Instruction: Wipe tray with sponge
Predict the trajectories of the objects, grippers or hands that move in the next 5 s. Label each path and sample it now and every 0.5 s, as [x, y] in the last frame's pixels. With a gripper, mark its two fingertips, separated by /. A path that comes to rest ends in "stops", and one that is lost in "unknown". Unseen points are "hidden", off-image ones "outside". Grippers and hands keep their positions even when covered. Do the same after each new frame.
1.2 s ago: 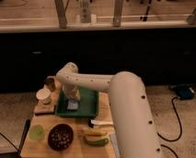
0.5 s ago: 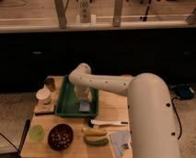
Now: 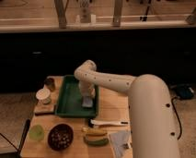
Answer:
blue sponge: [88, 102] [76, 105] [74, 108] [87, 104] [87, 102] [85, 103] [84, 105] stops
robot's right gripper: [87, 97]/[85, 97] [74, 101]/[72, 101] [72, 104]/[70, 104] [86, 100]/[84, 100] [88, 97]/[87, 97] [71, 100]/[69, 100] [71, 101]/[69, 101] [82, 102]/[80, 102] stops

